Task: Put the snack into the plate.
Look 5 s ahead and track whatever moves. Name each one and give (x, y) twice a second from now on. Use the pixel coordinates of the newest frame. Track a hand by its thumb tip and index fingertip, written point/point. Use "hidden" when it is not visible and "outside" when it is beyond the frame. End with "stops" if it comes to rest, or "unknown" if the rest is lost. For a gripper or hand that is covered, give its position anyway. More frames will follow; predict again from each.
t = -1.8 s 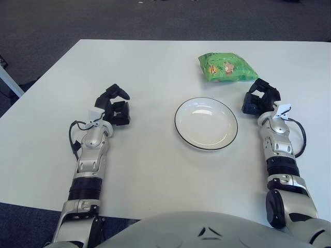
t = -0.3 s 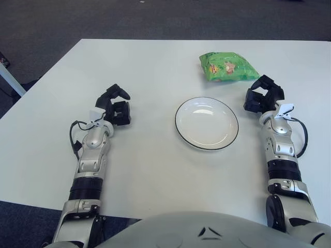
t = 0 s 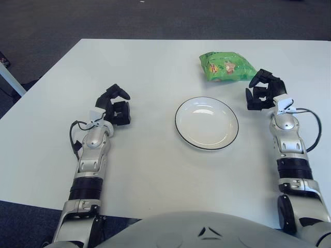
green chip bag: (228, 67) (228, 67) (228, 66) (229, 66) (229, 66) (229, 66) (229, 66) (229, 66) (230, 67) (233, 68) (236, 69)
right robot hand: (247, 89)/(250, 86) (246, 81)/(250, 74) (246, 66)/(251, 57) (242, 58)/(247, 46) (235, 64)/(234, 45) (230, 71)/(221, 47) (224, 69)/(218, 46) (218, 66)/(215, 45) (216, 67)/(216, 47) (221, 73)/(222, 56) (225, 76)/(226, 61)

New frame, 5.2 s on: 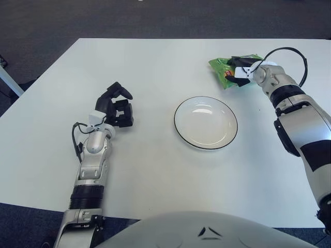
green chip bag: (238, 70) (239, 71) (242, 75) (245, 78) stops
right robot hand: (226, 77)/(228, 63) (227, 79)/(228, 65) (233, 85)/(230, 68) (240, 89)/(232, 70) (246, 87)/(236, 66) (253, 85)/(240, 61) (254, 75)/(246, 52) (252, 65)/(251, 44) (245, 68)/(248, 49) (243, 68)/(246, 48) (241, 70)/(244, 51)

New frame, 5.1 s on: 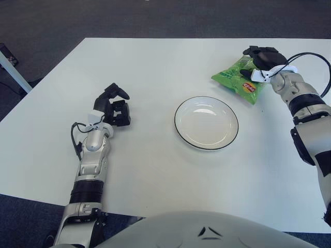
green chip bag: (247, 78) (245, 80) (243, 80) (245, 80) (247, 84) (247, 85) (247, 86) (248, 86) (249, 86) stops
right robot hand: (241, 71)/(244, 53) (237, 77)/(237, 61) (235, 81)/(234, 64) (237, 80)/(239, 66) (244, 77)/(245, 65) (245, 76)/(246, 65) (247, 71)/(248, 61) (250, 60)/(252, 49) (252, 51)/(253, 39) (250, 55)/(250, 44) (250, 67)/(246, 49)

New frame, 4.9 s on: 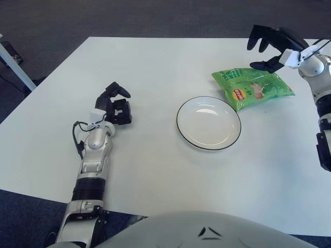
green chip bag: (251, 87) (251, 87) (251, 87) (251, 87) (257, 91) (261, 93) (264, 93) (267, 91) (272, 86) (265, 80) (262, 72)
right robot hand: (250, 65)/(249, 49) (248, 79)/(235, 50) (246, 88)/(228, 53) (249, 97)/(229, 65) (255, 101)/(232, 76) (258, 102)/(234, 79) (256, 104)/(234, 81) (253, 100)/(238, 78) (258, 90)/(251, 70) (255, 85)/(248, 63) (255, 78)/(247, 54)

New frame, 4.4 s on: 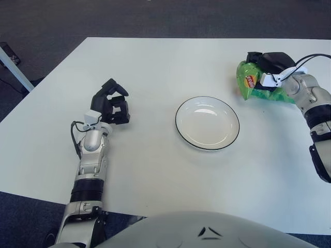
green chip bag: (266, 82) (263, 74) (260, 66) (250, 56) (225, 53) (216, 64) (214, 81) (212, 98) (214, 111) (217, 114) (221, 114)
right robot hand: (255, 86)/(248, 65) (255, 79)/(248, 56) (255, 72)/(247, 46) (249, 63)/(240, 33) (230, 63)/(217, 29) (224, 73)/(206, 43) (228, 86)/(201, 62) (232, 100)/(197, 81) (234, 110)/(199, 96) (237, 113)/(200, 99) (240, 114)/(202, 97)

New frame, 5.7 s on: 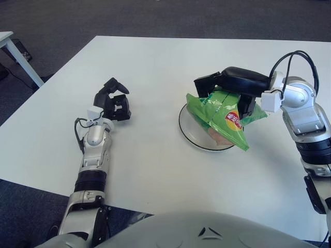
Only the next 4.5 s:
green chip bag: (222, 116) (223, 116) (226, 114) (220, 123) (216, 127) stops
right robot hand: (239, 117)/(203, 98) (238, 118)/(204, 98) (241, 115)/(207, 96) (231, 120)/(205, 100) (237, 123)/(193, 95) (242, 123)/(189, 83) (244, 122)/(190, 80) stops

